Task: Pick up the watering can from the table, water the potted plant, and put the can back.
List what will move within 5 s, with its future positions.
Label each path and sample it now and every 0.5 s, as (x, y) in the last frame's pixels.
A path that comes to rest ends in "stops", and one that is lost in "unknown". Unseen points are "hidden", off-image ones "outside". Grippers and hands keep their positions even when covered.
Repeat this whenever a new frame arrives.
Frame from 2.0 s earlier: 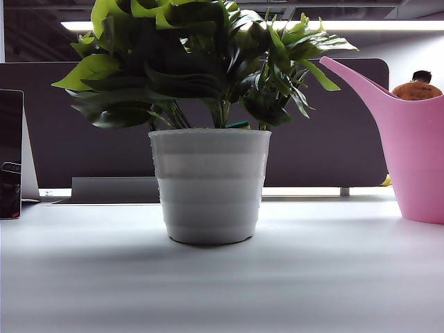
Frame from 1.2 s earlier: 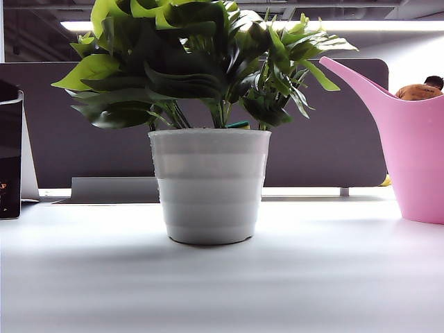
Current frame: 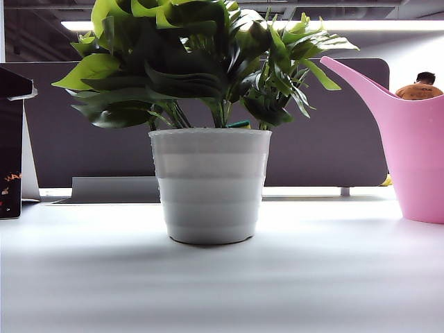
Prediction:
pink watering can: (418, 146) (418, 146) (418, 146) (420, 143) (425, 111) (430, 60) (437, 11) hidden hidden hidden hidden

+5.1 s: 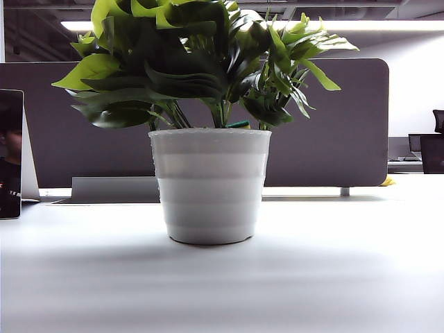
pink watering can: hidden hidden hidden (262, 1) (261, 2) (261, 2) hidden hidden (430, 10) (420, 50) (419, 102)

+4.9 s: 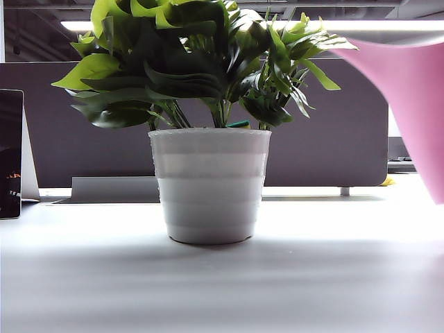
pink watering can: (420, 99) (417, 111) (415, 123) (413, 132) (413, 136) (413, 139) stops

